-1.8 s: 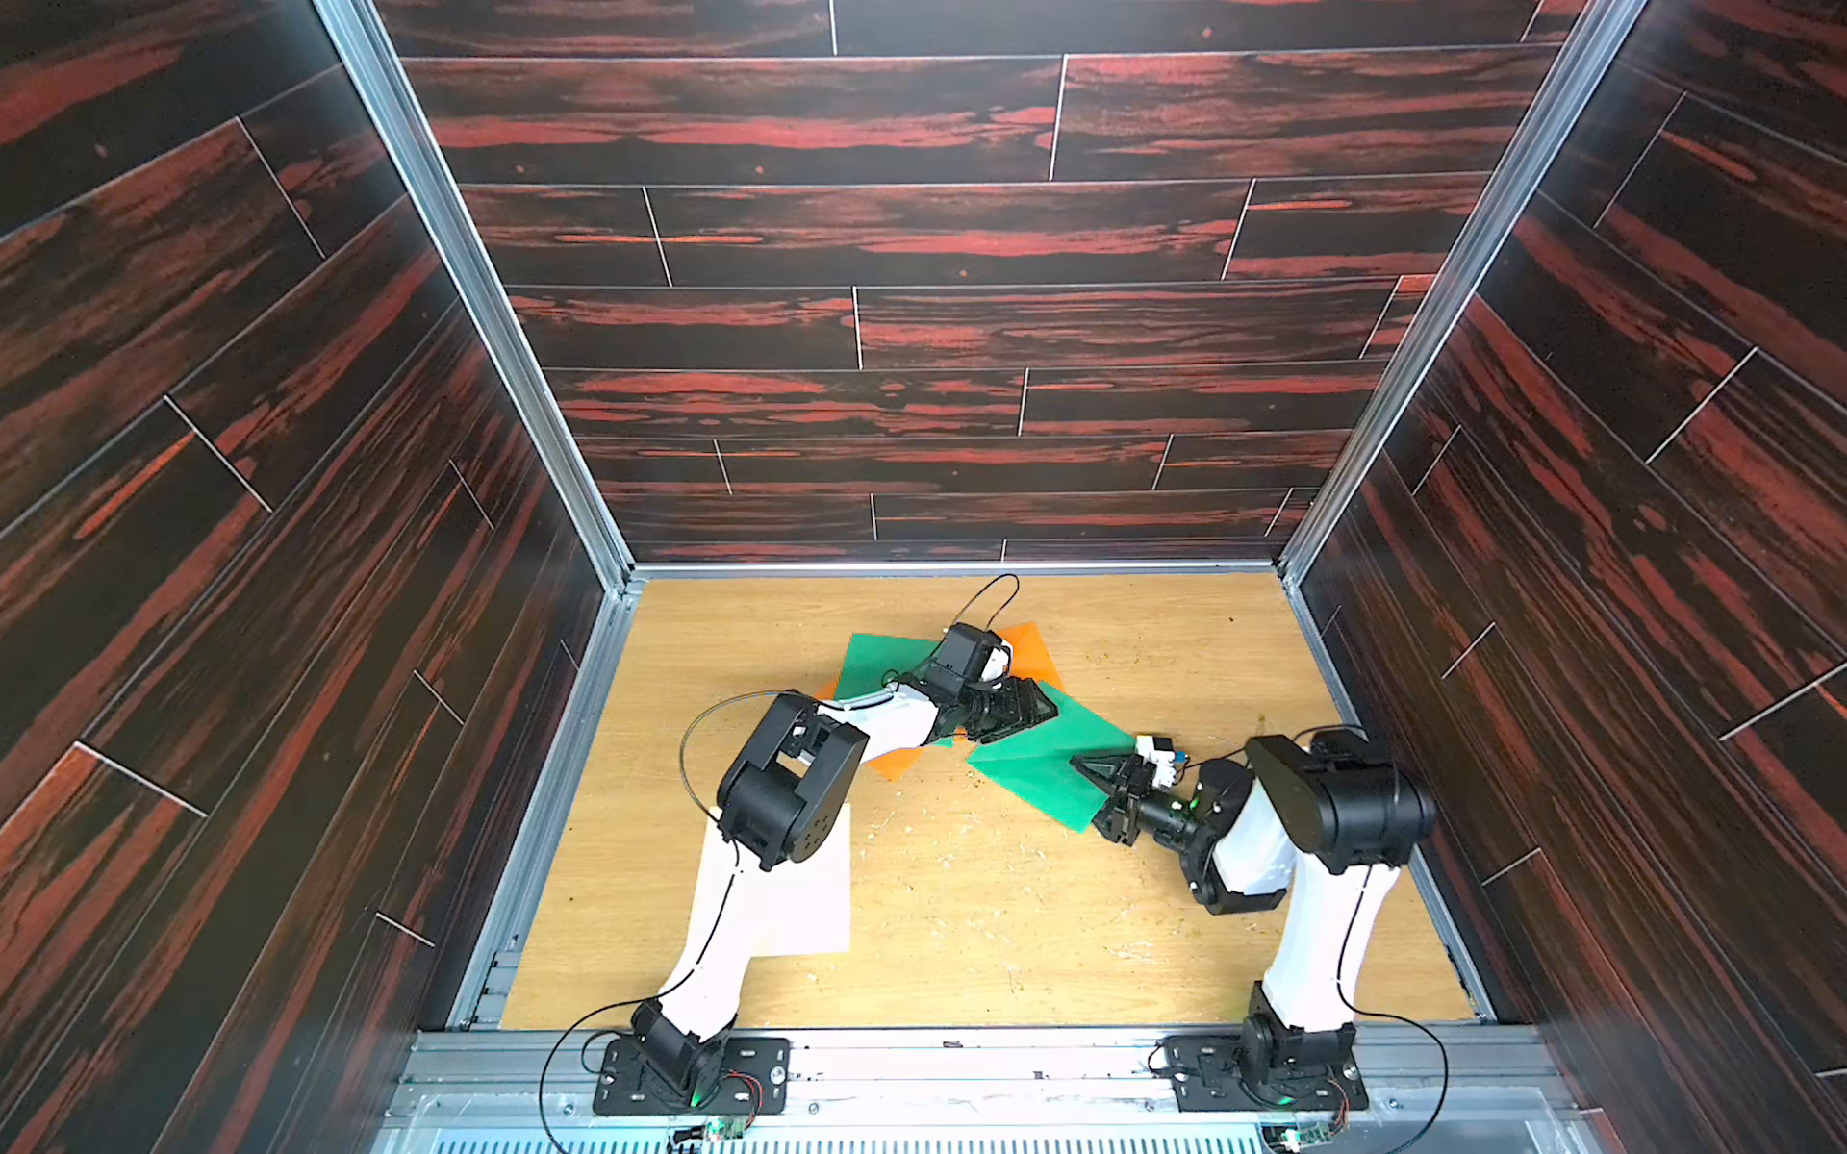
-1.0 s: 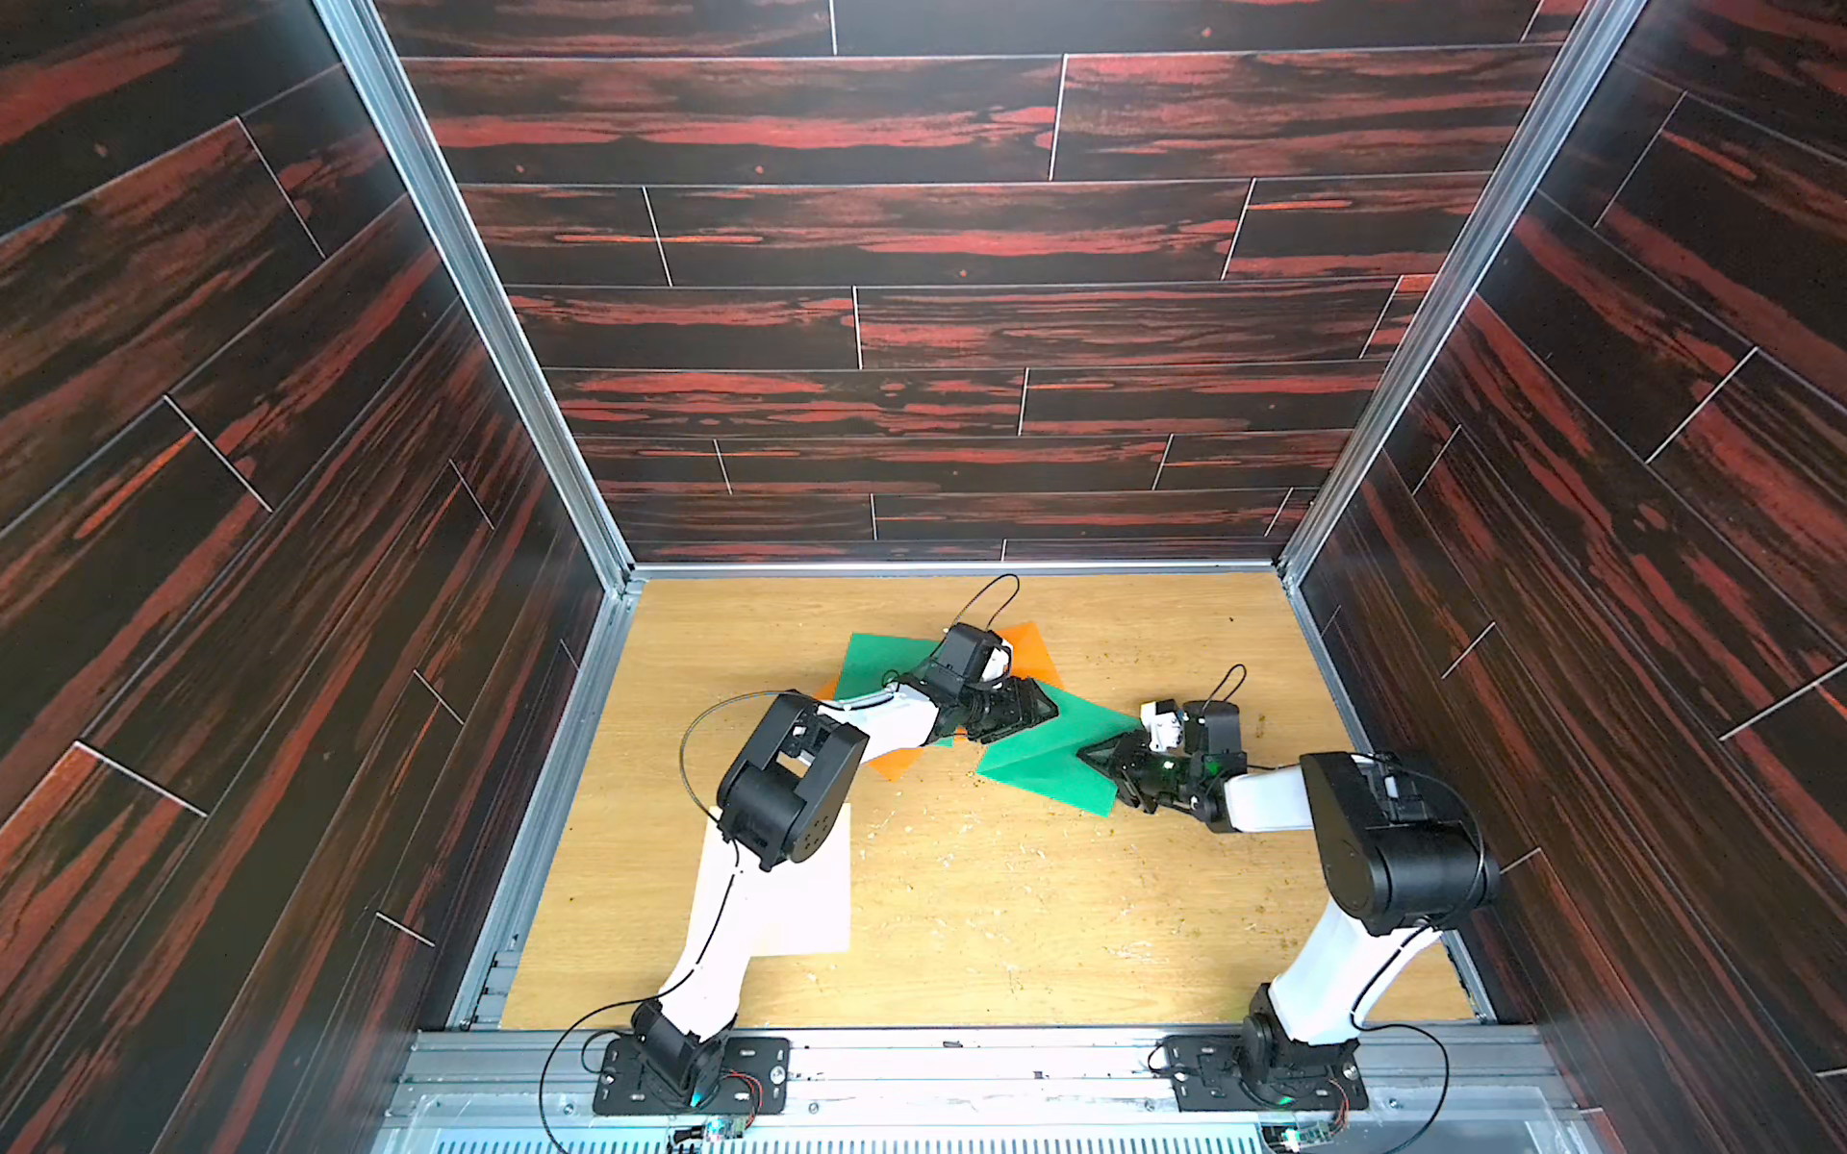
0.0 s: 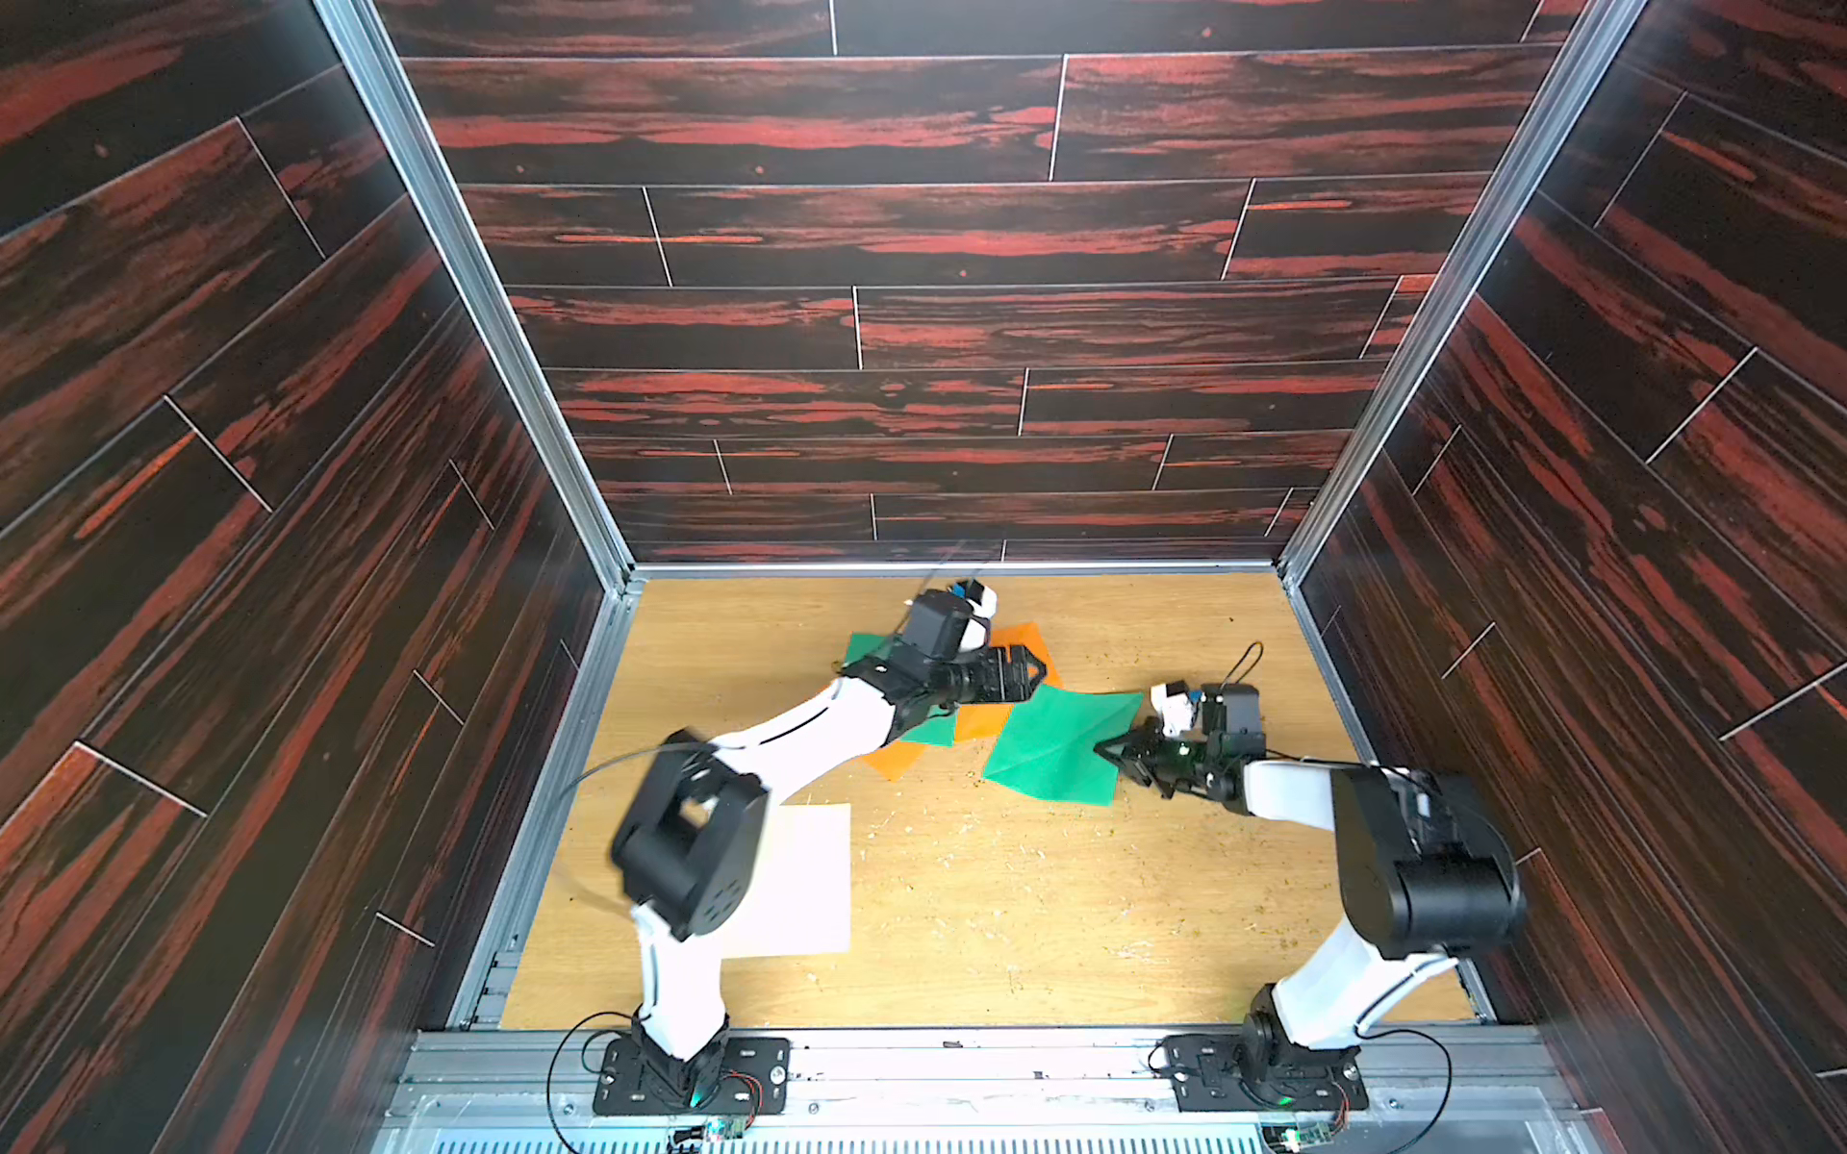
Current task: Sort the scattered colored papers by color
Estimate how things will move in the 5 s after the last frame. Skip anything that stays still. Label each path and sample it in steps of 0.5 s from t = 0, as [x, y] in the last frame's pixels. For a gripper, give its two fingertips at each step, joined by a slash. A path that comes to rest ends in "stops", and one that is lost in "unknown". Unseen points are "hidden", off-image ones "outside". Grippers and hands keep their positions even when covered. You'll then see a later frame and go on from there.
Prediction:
green paper sheet: [1062, 741] [987, 695] [966, 827] [955, 873] [944, 870] stops
robot's left gripper: [995, 673]/[1043, 670] [885, 626]/[951, 623] [824, 630]/[895, 620] [826, 637]/[895, 626] [829, 646]/[897, 636] [830, 649]/[898, 639] [831, 655]/[898, 644] [836, 629]/[901, 614] [845, 630]/[898, 613] [850, 654]/[900, 637] [847, 665]/[889, 649]
robot's right gripper: [1095, 747]/[1095, 748] [983, 688]/[983, 689] [980, 801]/[981, 801] [1001, 871]/[1002, 871] [986, 872]/[987, 872] [973, 867]/[985, 874] [994, 879]/[1012, 890] [988, 784]/[1025, 795] [951, 646]/[981, 661] [938, 661]/[967, 675] [942, 673]/[970, 687]

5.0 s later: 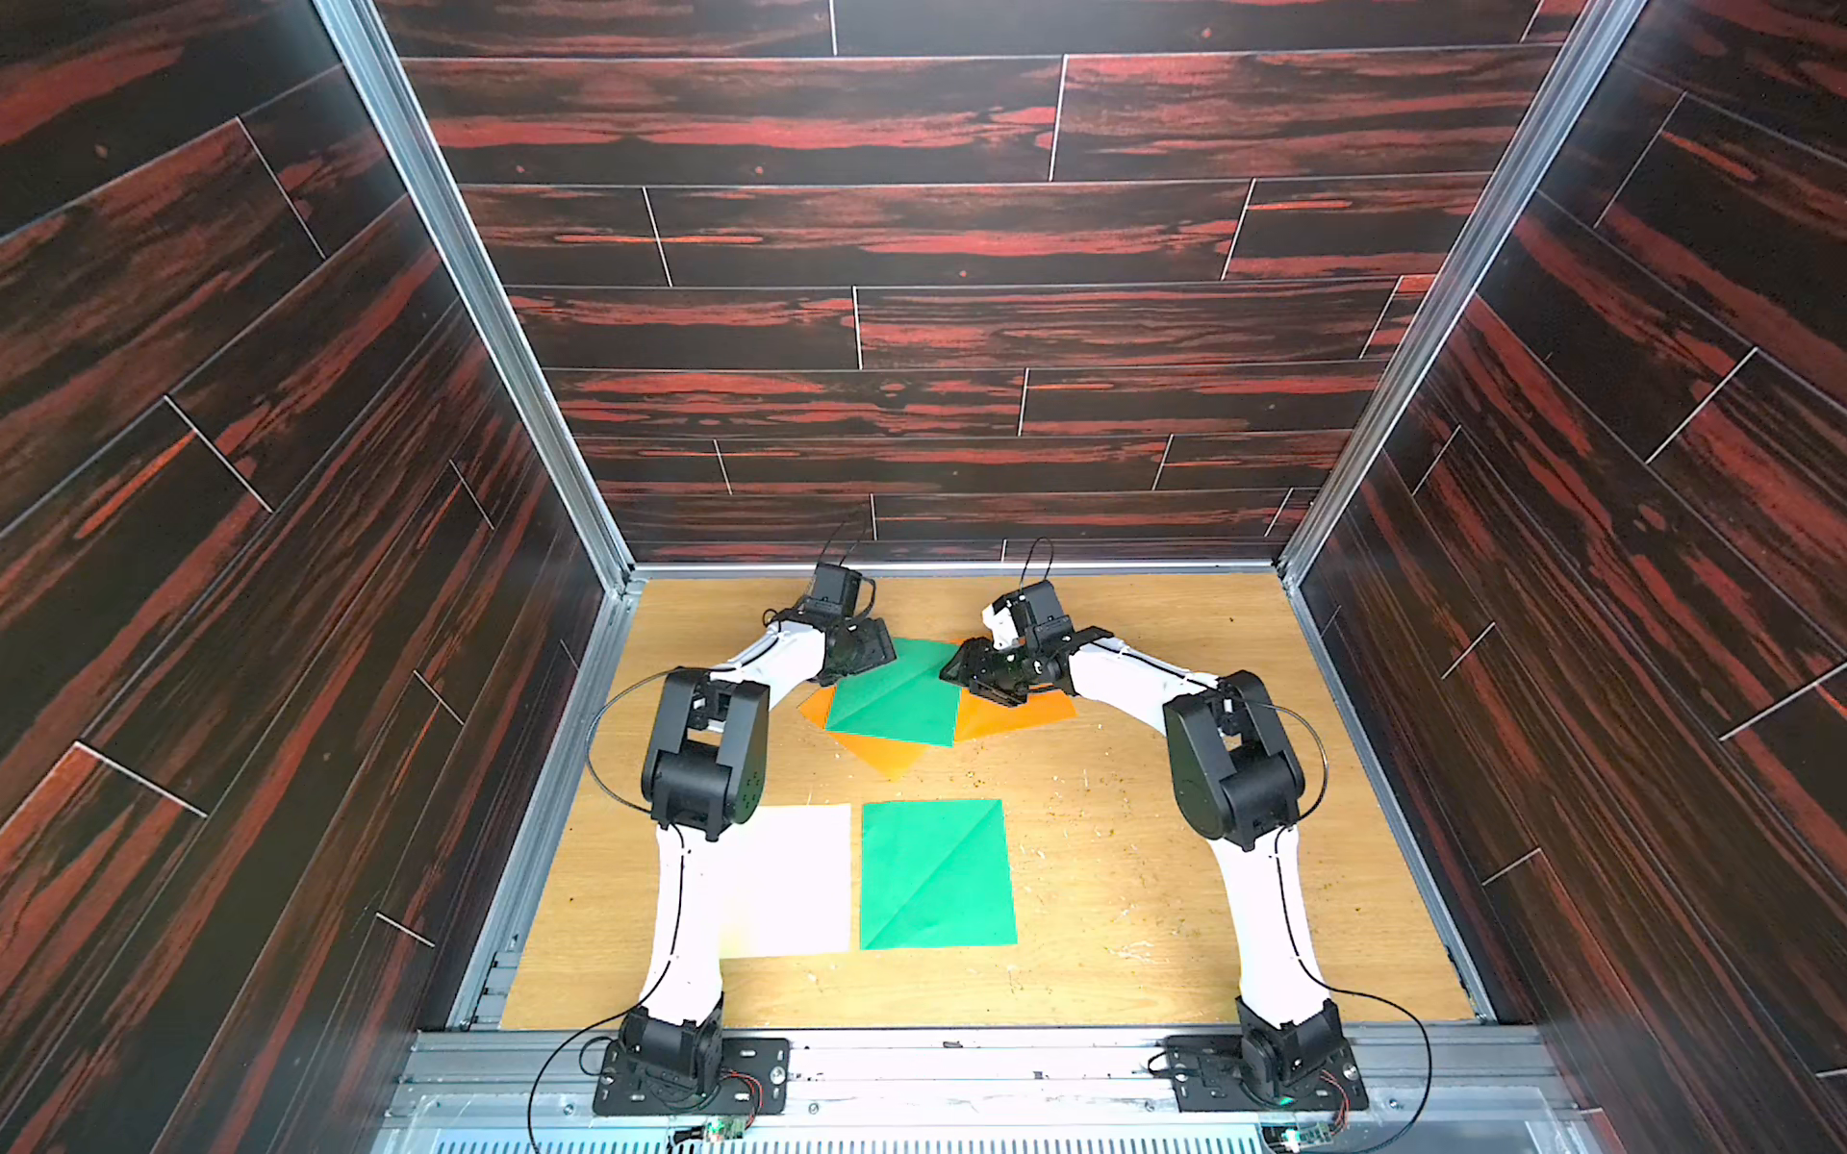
robot's right gripper: [942, 673]/[970, 687] [940, 679]/[968, 692] [933, 677]/[959, 690] [923, 671]/[945, 686] [903, 652]/[918, 669] [897, 662]/[912, 679] [891, 657]/[905, 675] [892, 654]/[895, 673] [901, 673]/[902, 694] [902, 674]/[902, 693] [913, 670]/[920, 682]

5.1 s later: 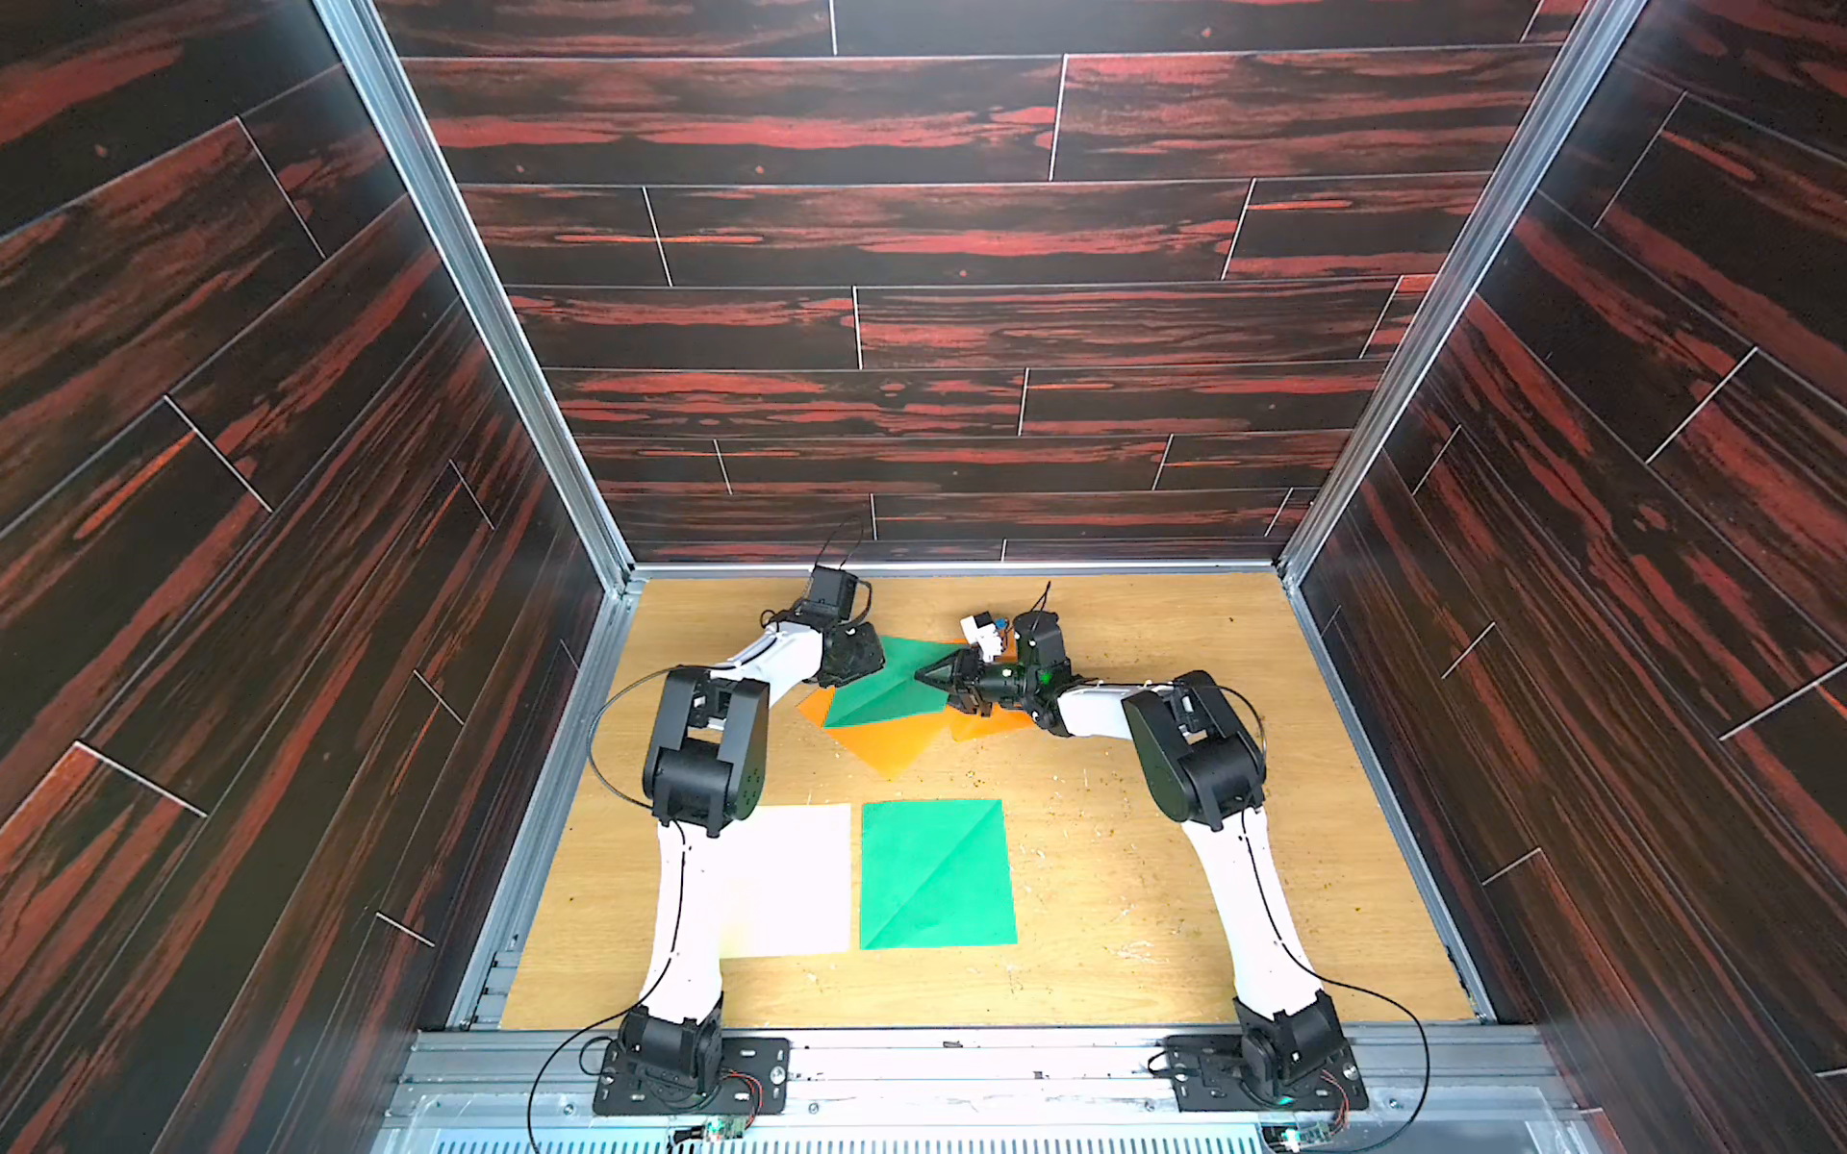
green paper sheet: [892, 681] [895, 684] [897, 681] [903, 704] [925, 791] [933, 868] [926, 874] stops
robot's left gripper: [863, 670]/[881, 662] [863, 670]/[881, 662] [848, 638]/[881, 625] [805, 587]/[851, 571] [794, 610]/[842, 592] [795, 618]/[843, 600] [797, 623]/[845, 605] [801, 626]/[848, 608] [804, 628]/[851, 610] [808, 633]/[854, 615] [819, 637]/[864, 620]
robot's right gripper: [916, 675]/[924, 686] [924, 688]/[927, 692] [926, 681]/[926, 682] [903, 647]/[903, 647] [957, 795]/[958, 795] [939, 847]/[939, 847] [951, 867]/[951, 868] [959, 882]/[959, 883] [959, 884]/[964, 887] [962, 875]/[984, 888] [1011, 843]/[1045, 857]

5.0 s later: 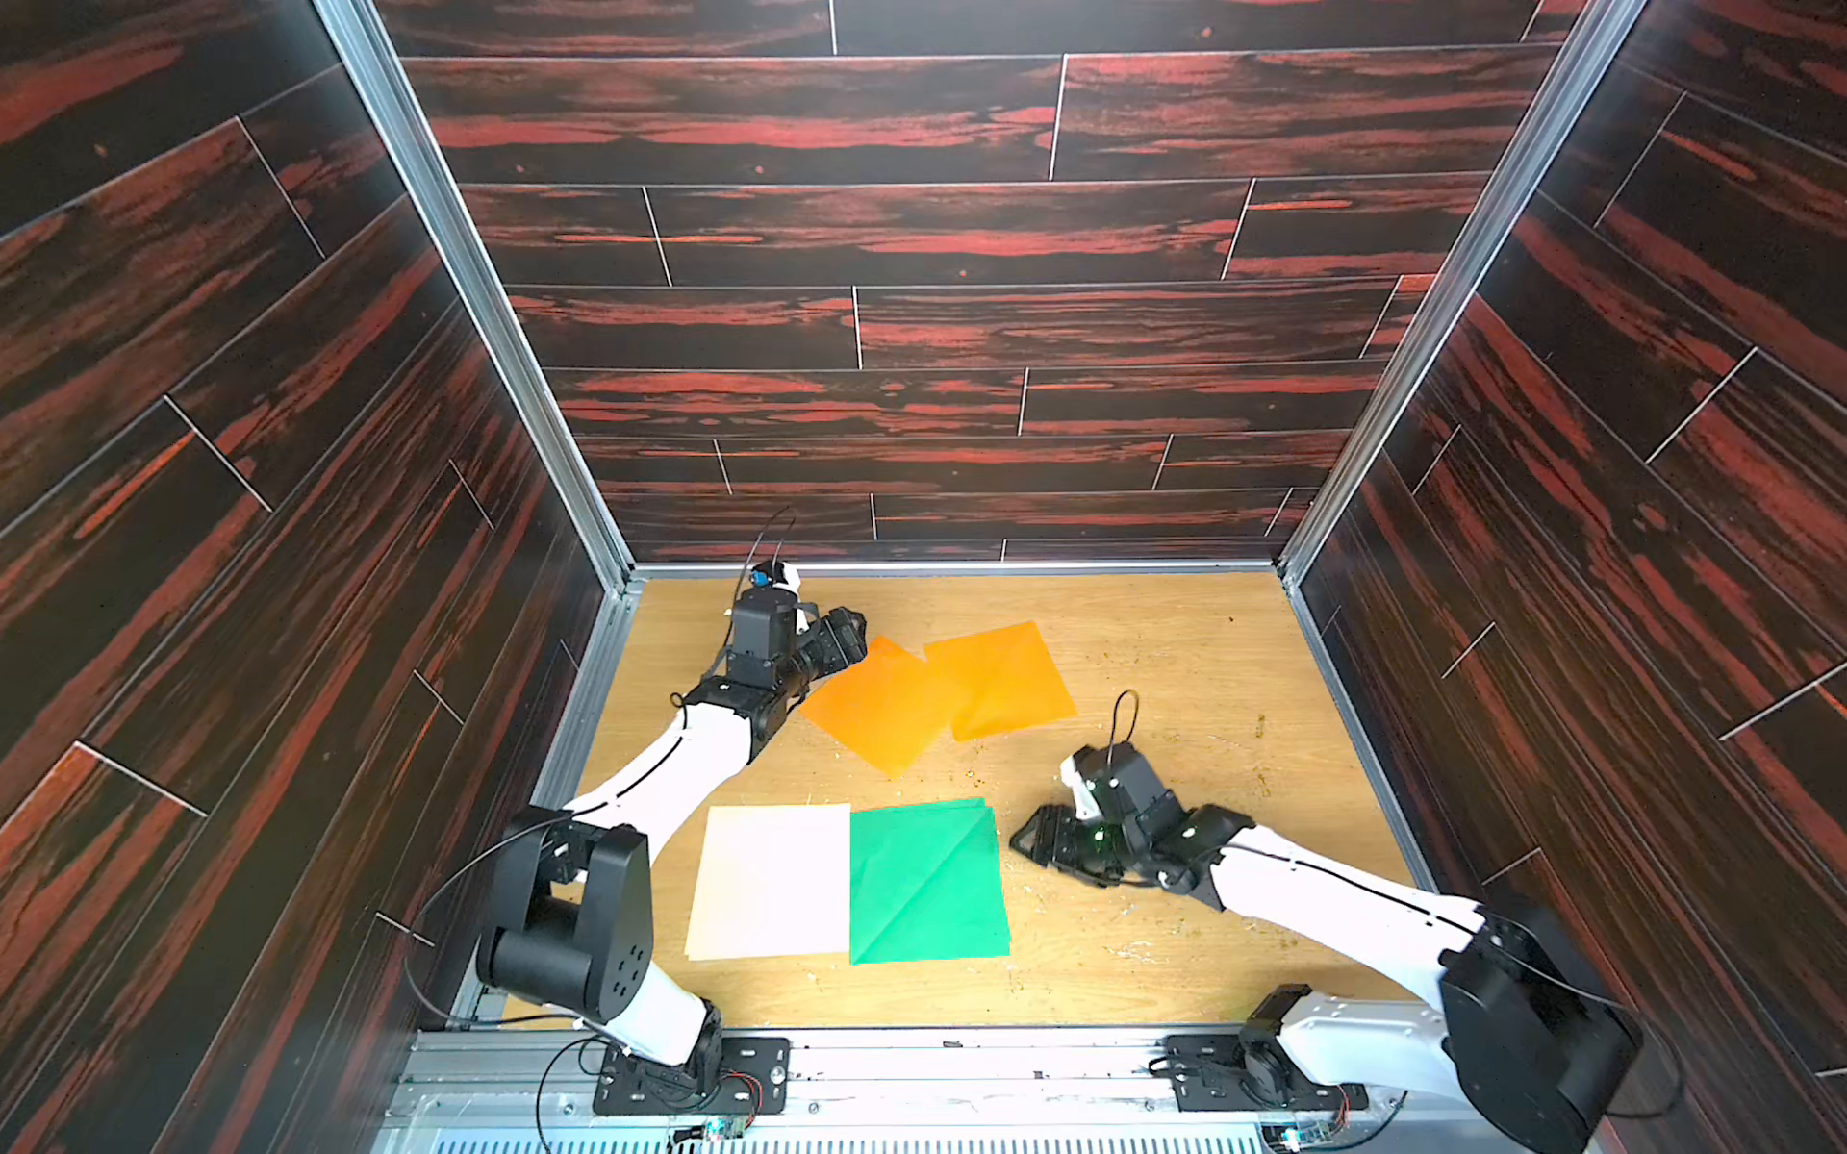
robot's left gripper: [819, 637]/[864, 620] [868, 624]/[911, 607] [844, 652]/[886, 633] [833, 670]/[875, 652] [831, 676]/[872, 657] [830, 679]/[870, 660] [823, 703]/[861, 681] stops
robot's right gripper: [1011, 843]/[1045, 857] [1016, 656]/[1043, 671] [940, 695]/[963, 706] [913, 729]/[936, 742] [908, 724]/[931, 738] [914, 727]/[938, 744] [916, 721]/[940, 740] [925, 732]/[949, 751] [907, 717]/[930, 735] [896, 710]/[916, 729] [883, 701]/[898, 720]

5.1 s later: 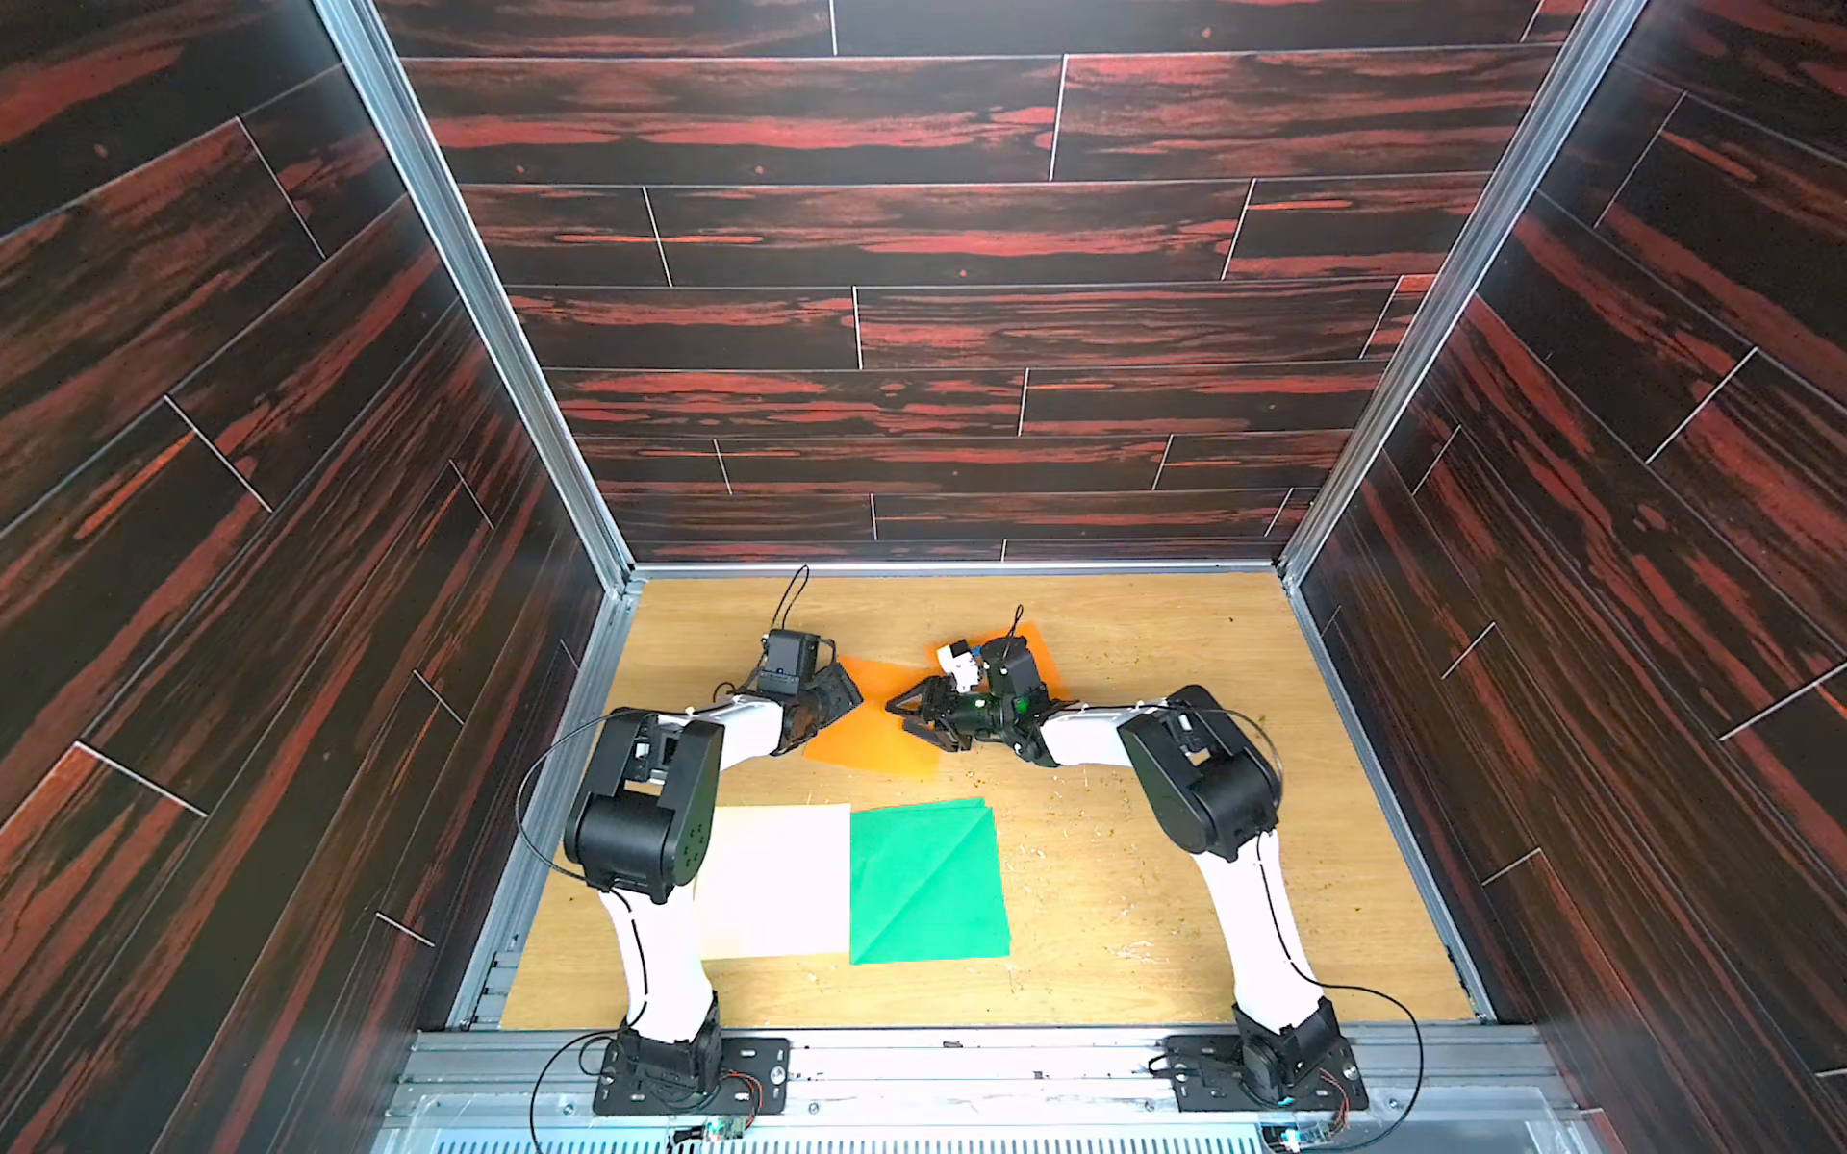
robot's right gripper: [887, 706]/[903, 724] [910, 743]/[933, 760] [918, 776]/[941, 796] [908, 761]/[927, 783] [921, 758]/[940, 781] [917, 750]/[936, 772] [928, 739]/[946, 761] [937, 733]/[957, 755] [930, 721]/[950, 742] [916, 717]/[935, 737] [893, 702]/[911, 722]

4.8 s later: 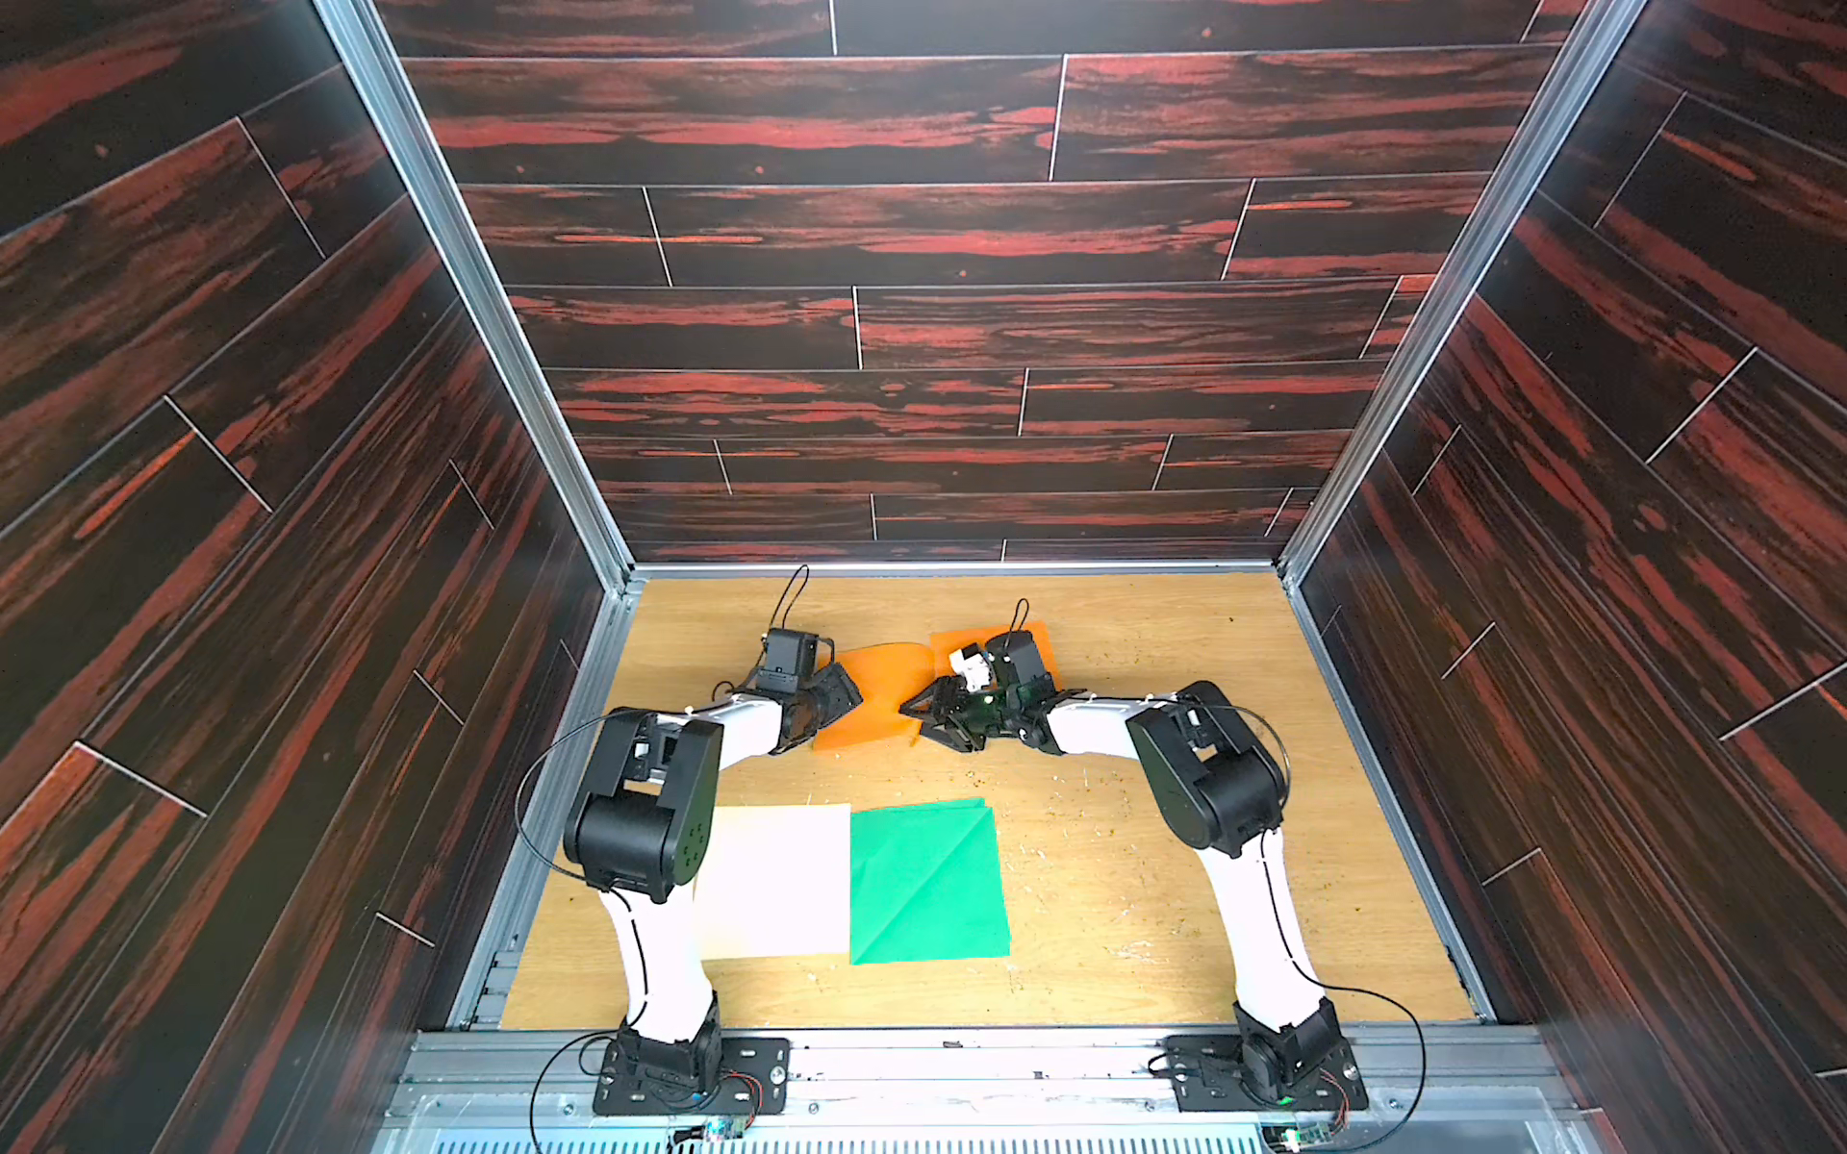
robot's right gripper: [901, 710]/[920, 729] [887, 689]/[904, 708] [892, 666]/[908, 683] [893, 650]/[905, 662] [908, 688]/[909, 688] [904, 734]/[915, 742] [887, 693]/[899, 701] [899, 723]/[911, 731] [902, 707]/[913, 716] [901, 680]/[909, 691] [901, 673]/[911, 685]

